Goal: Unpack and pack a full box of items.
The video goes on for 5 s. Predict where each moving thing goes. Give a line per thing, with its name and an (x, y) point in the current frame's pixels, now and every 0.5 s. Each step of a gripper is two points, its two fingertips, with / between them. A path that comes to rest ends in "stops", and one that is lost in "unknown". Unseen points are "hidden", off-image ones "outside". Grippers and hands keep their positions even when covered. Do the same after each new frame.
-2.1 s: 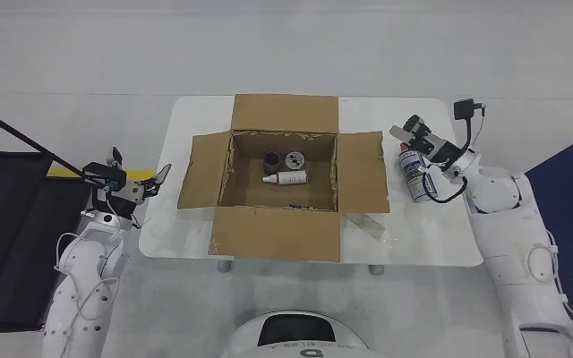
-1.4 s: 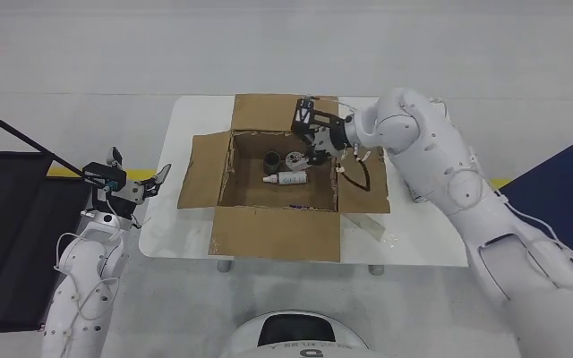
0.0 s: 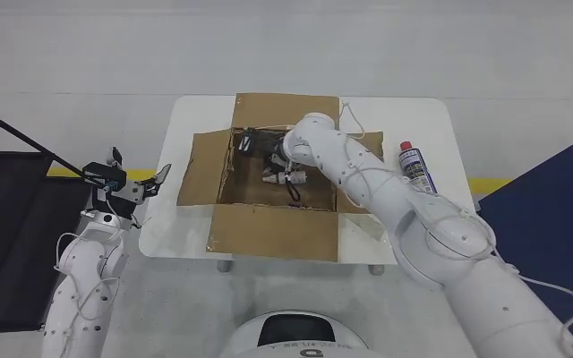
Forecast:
dark metal sleeve: (271, 162) (271, 163) (270, 164) (269, 165) (269, 165) (274, 169) (291, 182) stops
robot's right gripper: (264, 175)/(274, 141) (265, 172)/(272, 147) (266, 175)/(273, 153) (266, 167)/(270, 153) (264, 162)/(266, 148) (270, 163)/(269, 149) (289, 183)/(286, 168) (290, 186)/(290, 171) (284, 187)/(285, 173) (289, 185)/(292, 166) (285, 177)/(287, 161)

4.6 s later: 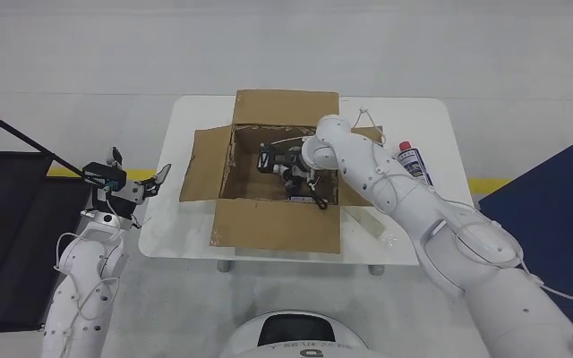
dark metal sleeve: (293, 183) (292, 184) (291, 184) (291, 184) (291, 184) (289, 183) (286, 171) (286, 146) (318, 133) (383, 115) (425, 115)
robot's right gripper: (287, 184)/(289, 165) (286, 175)/(288, 159) (288, 175)/(291, 158) (290, 180)/(292, 164) (289, 181)/(292, 167) (290, 179)/(292, 170) (282, 167)/(282, 166) (280, 135)/(280, 134) (339, 118)/(339, 118) (371, 105)/(371, 105) (455, 98)/(455, 98)

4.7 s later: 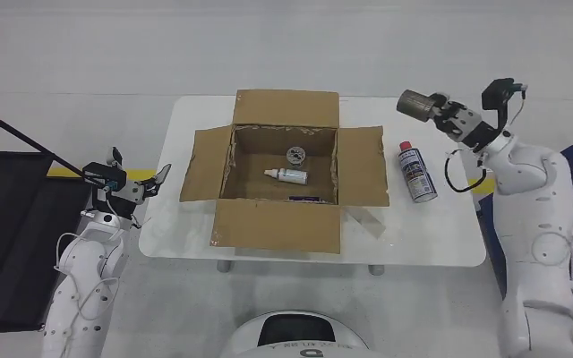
dark metal sleeve: (415, 106) (432, 121) (449, 137) (459, 152) (447, 165) stops
robot's right gripper: (423, 97)/(423, 97) (455, 99)/(455, 98) (474, 119)/(474, 119) (471, 146)/(472, 146) (457, 158)/(457, 158) (445, 163)/(459, 159) (448, 158)/(467, 152) (447, 131)/(467, 124) (442, 131)/(470, 122) (391, 122)/(409, 93) (356, 142)/(370, 97)

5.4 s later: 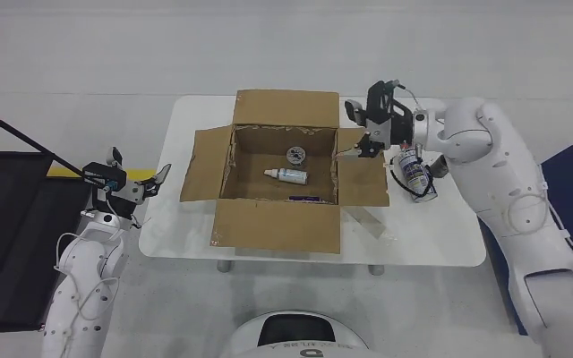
robot's right gripper: (335, 159)/(343, 108) (292, 173)/(299, 126) (285, 173)/(297, 133) (286, 171)/(294, 148) (283, 165)/(292, 142) (283, 169)/(296, 136) (285, 173)/(297, 143) (278, 177)/(287, 144) (282, 173)/(294, 141) (281, 171)/(293, 141) (283, 172)/(294, 146)

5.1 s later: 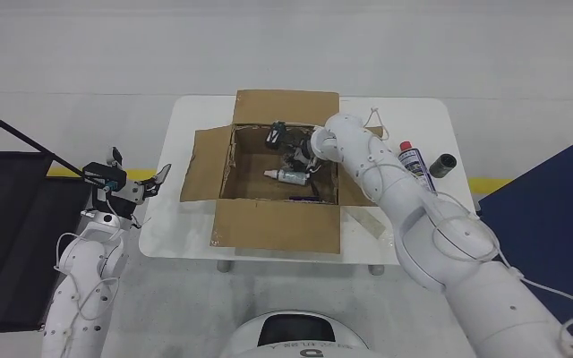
silver cylindrical metal part: (291, 160) (282, 161) (274, 161) (303, 142) (374, 127) (414, 135) (437, 148) (468, 166) (464, 183) (458, 188) (457, 189)
robot's right gripper: (283, 170)/(293, 148) (281, 161)/(285, 148) (269, 161)/(271, 147) (284, 146)/(287, 128) (380, 131)/(389, 114) (427, 140)/(437, 127) (432, 145)/(442, 133) (477, 163)/(493, 157) (461, 180)/(475, 174) (455, 184)/(469, 178) (449, 189)/(475, 176)

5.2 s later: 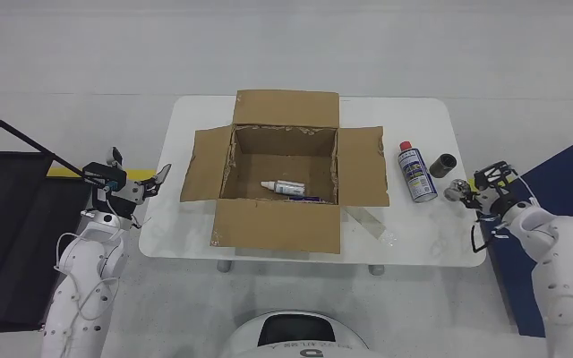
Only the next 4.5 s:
small white bottle: (285, 187) (285, 187) (285, 187) (285, 187) (285, 187) (285, 187) (285, 187) (284, 187) (282, 184) (278, 175)
robot's right gripper: (446, 190)/(479, 174) (440, 170)/(459, 152) (427, 175)/(451, 139) (359, 169)/(369, 118) (335, 163)/(335, 116) (290, 169)/(302, 131) (272, 184)/(287, 146) (271, 196)/(284, 163) (276, 193)/(284, 175) (273, 175)/(276, 169)

